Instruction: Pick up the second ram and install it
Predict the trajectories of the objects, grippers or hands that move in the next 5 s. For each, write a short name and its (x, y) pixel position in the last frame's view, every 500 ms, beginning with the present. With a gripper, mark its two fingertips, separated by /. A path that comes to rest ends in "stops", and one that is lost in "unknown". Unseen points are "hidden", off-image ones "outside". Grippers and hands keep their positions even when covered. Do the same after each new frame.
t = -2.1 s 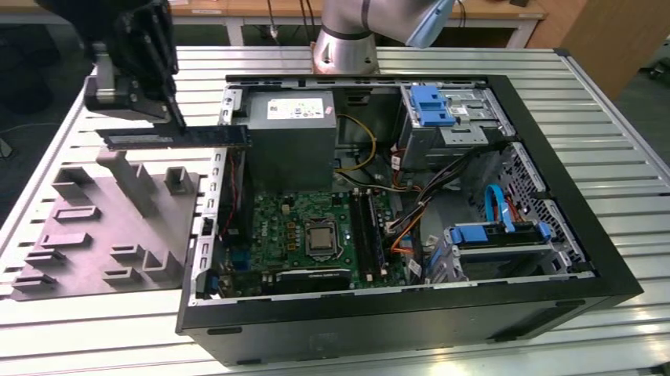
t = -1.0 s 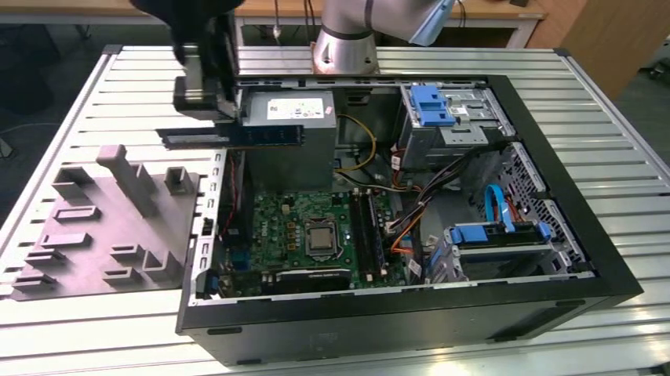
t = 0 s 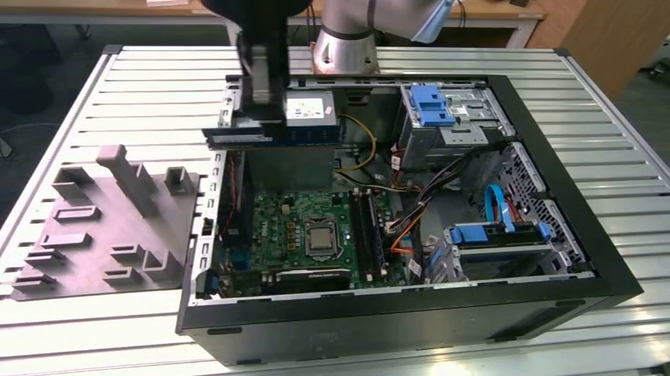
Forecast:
blue RAM stick: (272, 136) (298, 136) (320, 138) (341, 139) (344, 145) (347, 151) (350, 157) (353, 163) (353, 169) (353, 174) (351, 177)
gripper: (277, 141)/(277, 142) (301, 141)/(301, 142) (325, 141)/(325, 142) (346, 143)/(346, 144) (356, 149)/(356, 150) (359, 155)/(359, 156) (358, 161)/(359, 162) (358, 166)/(358, 167) (357, 172)/(357, 173) (356, 177)/(356, 178) (354, 181)/(354, 182)

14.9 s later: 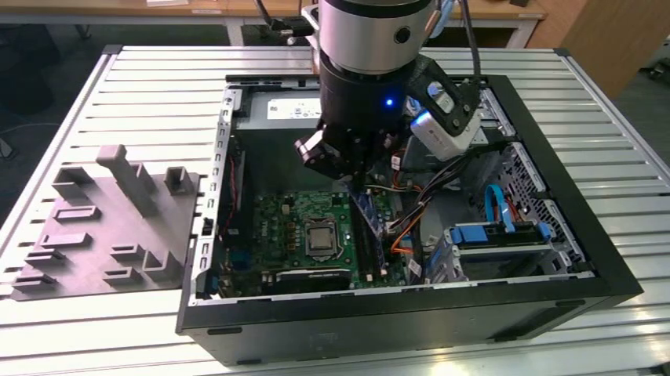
blue RAM stick: (357, 193) (358, 195) (358, 196) (359, 196) (359, 197) (359, 198) (359, 200) (359, 201) (359, 203) (358, 206) (358, 209)

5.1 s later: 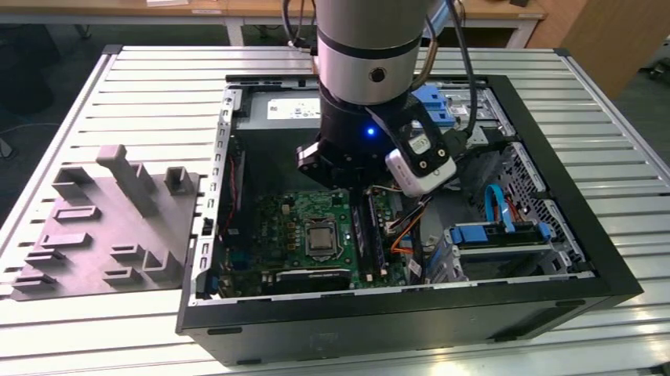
blue RAM stick: (358, 209) (358, 210) (358, 213) (363, 215) (365, 217) (364, 220) (363, 222) (363, 222) (365, 223) stops
gripper: (357, 205)/(355, 205) (356, 208)/(355, 208) (357, 209)/(356, 209) (364, 210)/(362, 210) (365, 213)/(364, 213) (364, 217)/(363, 217) (364, 219)/(363, 219) (364, 220)/(363, 220) (366, 220)/(365, 220) stops

